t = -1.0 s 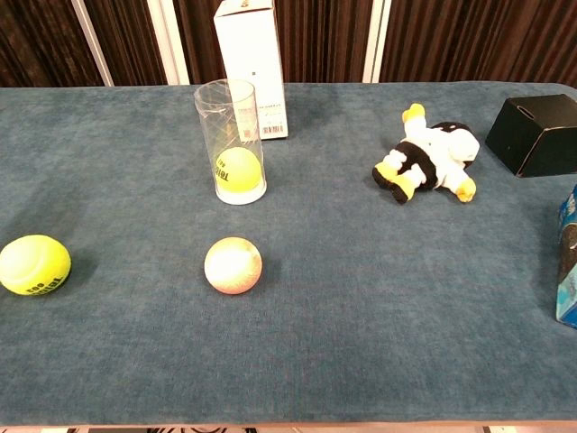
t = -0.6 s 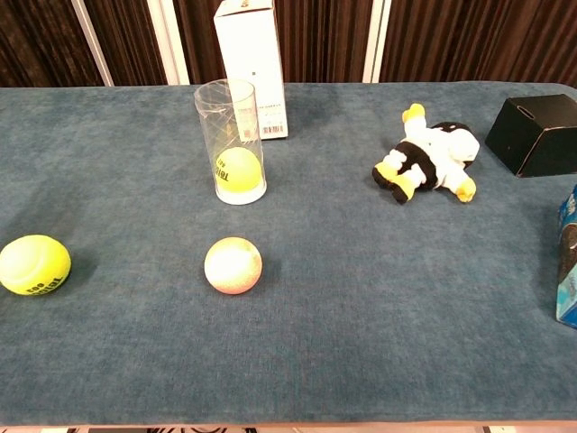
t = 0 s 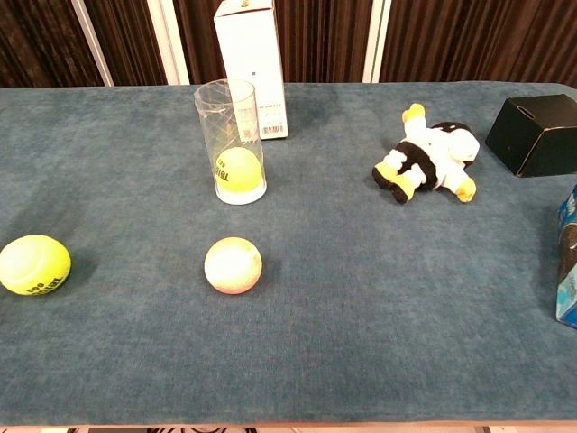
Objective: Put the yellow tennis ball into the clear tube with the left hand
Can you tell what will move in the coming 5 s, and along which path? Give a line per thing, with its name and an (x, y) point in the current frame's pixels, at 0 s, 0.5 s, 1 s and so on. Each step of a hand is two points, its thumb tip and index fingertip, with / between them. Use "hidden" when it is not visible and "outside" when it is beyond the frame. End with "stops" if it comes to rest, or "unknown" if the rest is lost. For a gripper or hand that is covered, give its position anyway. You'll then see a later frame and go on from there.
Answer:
yellow tennis ball: (34, 265) (34, 265) (34, 265) (34, 265) (34, 265) (28, 268) (60, 158) (149, 62) (225, 60) (231, 112) (230, 130)
left robot hand: outside outside (3, 277)/(76, 169) (23, 299)/(98, 211) (23, 302)/(90, 234) (24, 301)/(66, 256) (64, 192)/(97, 145) (156, 97)/(181, 52) (229, 83)/(250, 38) (222, 82)/(247, 33) (231, 72)/(264, 4)

